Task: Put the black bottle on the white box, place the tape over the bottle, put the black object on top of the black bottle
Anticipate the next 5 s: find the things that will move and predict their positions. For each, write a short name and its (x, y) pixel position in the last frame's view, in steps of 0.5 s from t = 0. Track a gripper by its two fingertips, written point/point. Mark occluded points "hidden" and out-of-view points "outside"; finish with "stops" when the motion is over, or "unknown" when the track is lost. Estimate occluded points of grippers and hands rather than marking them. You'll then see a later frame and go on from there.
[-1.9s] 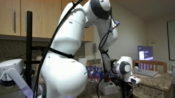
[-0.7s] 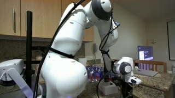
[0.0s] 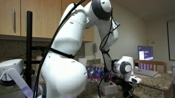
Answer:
black remote control: hidden hidden (120, 68) (114, 63) (113, 62) (106, 63) (106, 63) (105, 63) (105, 62) (104, 63) (105, 64)
gripper: outside (130, 94)/(126, 91) (121, 67)/(117, 66) (117, 65)/(114, 64) (116, 63)/(113, 63) (108, 64)/(105, 64) (108, 64)/(106, 63) (108, 60)/(106, 60) (107, 64)/(105, 63) (106, 63)/(104, 63) (107, 65)/(105, 65)

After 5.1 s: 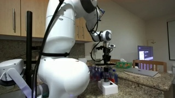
black remote control: (105, 65) (105, 65) (105, 65) (104, 66) (104, 66) (104, 66) (99, 70) (92, 78) (84, 86) (81, 89) (81, 89)
gripper: (107, 65)/(105, 65) (107, 66)/(106, 65) (107, 66)/(105, 66) (106, 67)/(105, 66) (107, 67)/(105, 66) (108, 66)/(104, 65) (108, 66)/(104, 65) (107, 67)/(105, 66) (106, 66)/(105, 66) (100, 65)/(98, 64) (96, 69)/(91, 68)

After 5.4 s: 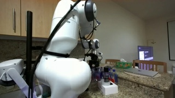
gripper: (96, 70)/(91, 69) (93, 72)/(89, 70) (83, 79)/(82, 75) (83, 81)/(81, 77) (77, 89)/(76, 85) (75, 89)/(76, 85) (77, 92)/(78, 87) (80, 91)/(80, 87) (81, 89)/(81, 87) (81, 90)/(81, 85) (82, 89)/(82, 84)

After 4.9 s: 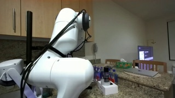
black remote control: (82, 88) (82, 88) (82, 87) hidden hidden hidden hidden hidden hidden hidden (96, 56)
gripper: (82, 89)/(82, 84) (83, 89)/(83, 84) (83, 89)/(83, 84) (82, 88)/(82, 86) (81, 88)/(81, 87) (82, 83)/(82, 82) (82, 73)/(82, 71) (84, 71)/(84, 69) (91, 61)/(91, 60) (96, 56)/(97, 55) (96, 57)/(96, 56)

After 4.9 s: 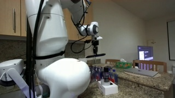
black remote control: (96, 56) (100, 56) (104, 59) (104, 61) (104, 63) (105, 64) (106, 65) stops
gripper: (96, 57)/(96, 56) (100, 57)/(101, 56) (104, 60)/(105, 59) (104, 62)/(105, 61) (104, 63)/(105, 63) (104, 65)/(106, 64) (105, 66)/(107, 65) (106, 67)/(107, 66) stops

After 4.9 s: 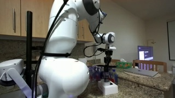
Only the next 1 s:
gripper: (106, 67)/(108, 67) (106, 66)/(109, 66) (106, 62)/(109, 61)

